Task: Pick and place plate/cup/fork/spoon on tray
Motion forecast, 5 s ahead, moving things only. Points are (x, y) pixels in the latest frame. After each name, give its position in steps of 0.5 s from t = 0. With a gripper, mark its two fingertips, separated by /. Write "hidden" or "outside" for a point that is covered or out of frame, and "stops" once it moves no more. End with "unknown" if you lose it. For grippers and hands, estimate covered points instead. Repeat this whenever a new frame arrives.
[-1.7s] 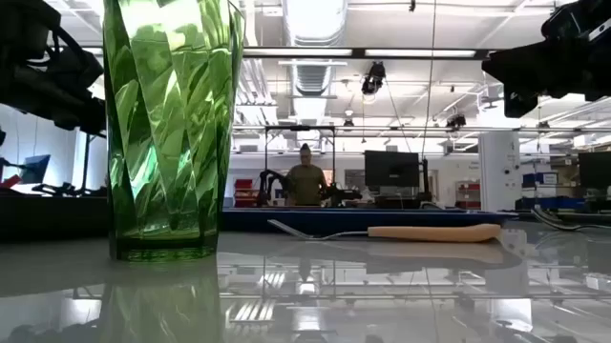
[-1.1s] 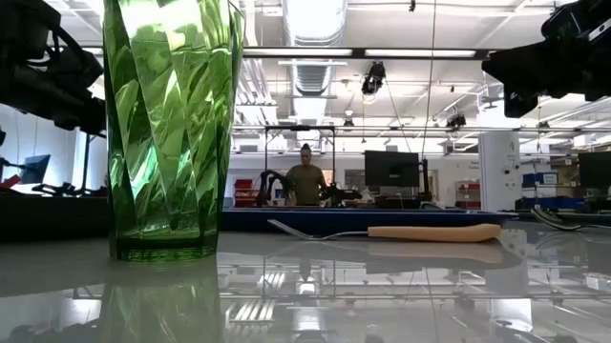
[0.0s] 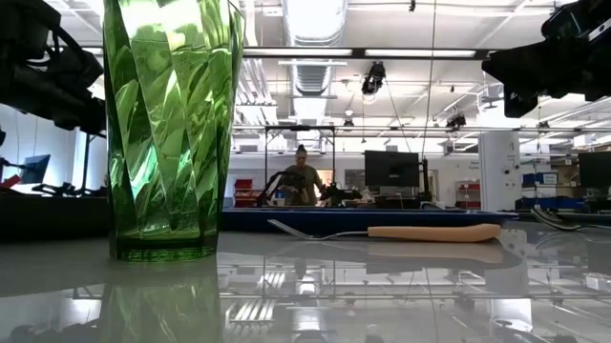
robot's left gripper: (104, 121)/(104, 121) (104, 121)/(104, 121) (104, 121)/(104, 121) (104, 121)/(104, 121) (104, 121)/(104, 121) (123, 117)/(123, 117) (165, 32)/(165, 32) (164, 27)/(164, 27) (196, 22)/(196, 22) (190, 79)/(190, 79) (161, 130)/(161, 130)

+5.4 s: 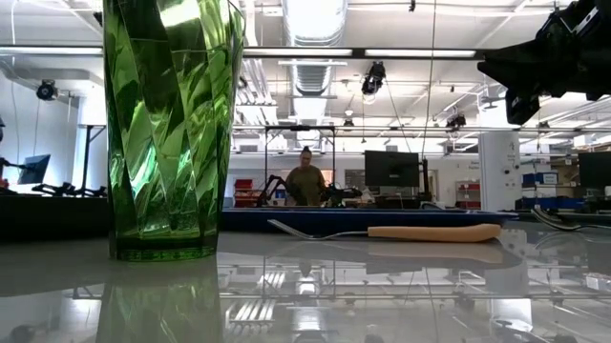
robot's left gripper: (130, 163)/(130, 163) (138, 173)/(135, 174) (119, 199)/(111, 201) (124, 192)/(117, 194) (127, 187)/(120, 189) (122, 195)/(115, 198) stops

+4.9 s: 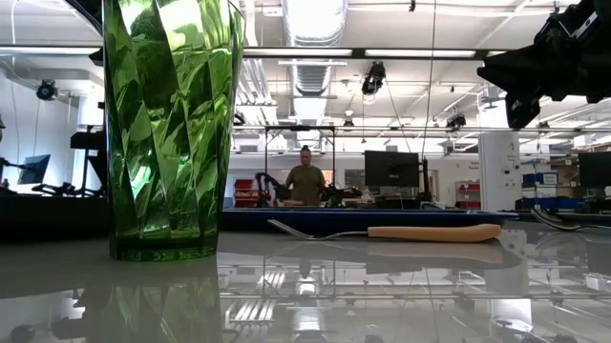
black round plate: (84, 218) (84, 218) (84, 218) (83, 217) (82, 216) (92, 205) (134, 177) (239, 143) (285, 152) (286, 171) (286, 180)
robot's left gripper: (122, 197)/(116, 199) (124, 196)/(114, 200) (123, 197)/(114, 200) (114, 210)/(104, 214) (111, 205)/(111, 205) (128, 175)/(128, 175) (158, 111)/(158, 111) (208, 101)/(208, 101) (222, 133)/(222, 133) (223, 148)/(223, 148) (223, 159)/(223, 159)

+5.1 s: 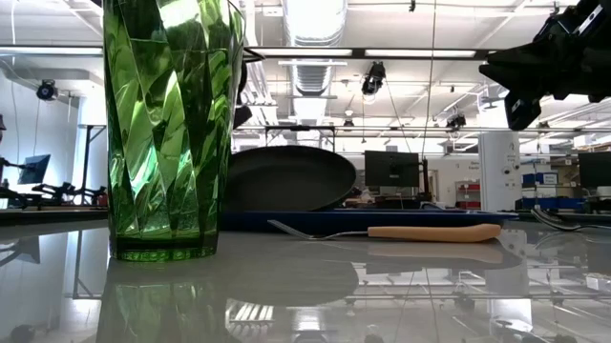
black round plate: (286, 182) (288, 191) (290, 199) (291, 200) (292, 202) (292, 204) stops
robot's left gripper: (223, 159)/(223, 159) (221, 162)/(221, 162) (218, 162)/(223, 162) (237, 154)/(241, 154) (244, 72)/(245, 71) (250, 27)/(251, 26) (250, 27)/(251, 26) (244, 35)/(246, 34) (242, 31)/(243, 30) (241, 32)/(242, 31) (237, 30)/(238, 30)
robot's right gripper: (472, 70)/(468, 76) (472, 70)/(468, 75) (472, 69)/(468, 75) (476, 56)/(472, 62) (433, 107)/(433, 108) (348, 156)/(348, 156) (293, 180)/(293, 180) (291, 202)/(291, 202) (288, 170)/(288, 170) (293, 57)/(293, 57) outside

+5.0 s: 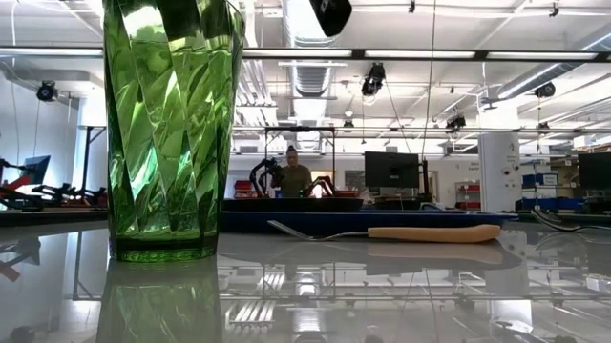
green translucent cup: (170, 122) (170, 122) (170, 122) (170, 122) (171, 122) (179, 124) (188, 125) (186, 125) (183, 125) (187, 126) (202, 122)
robot's left gripper: (237, 30)/(238, 30) (231, 42)/(232, 41) (227, 33)/(228, 32) stops

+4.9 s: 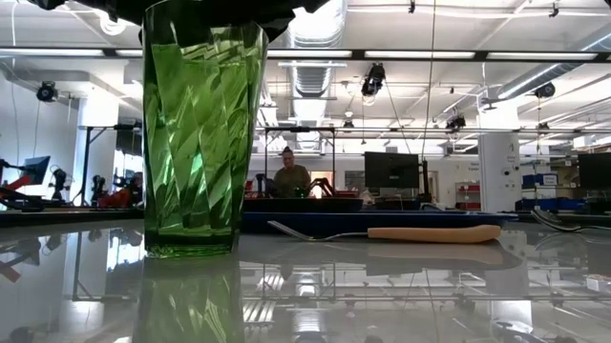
green translucent cup: (200, 128) (214, 97) (296, 46) (372, 96) (414, 147) (413, 167) (409, 171) stops
robot's right gripper: outside outside outside (365, 25)/(365, 25) (393, 104)/(393, 104) (382, 125)/(383, 125) (378, 124)/(378, 124) (374, 119)/(378, 121) (384, 63)/(389, 70) (430, 24)/(433, 32) (542, 138)/(548, 140)

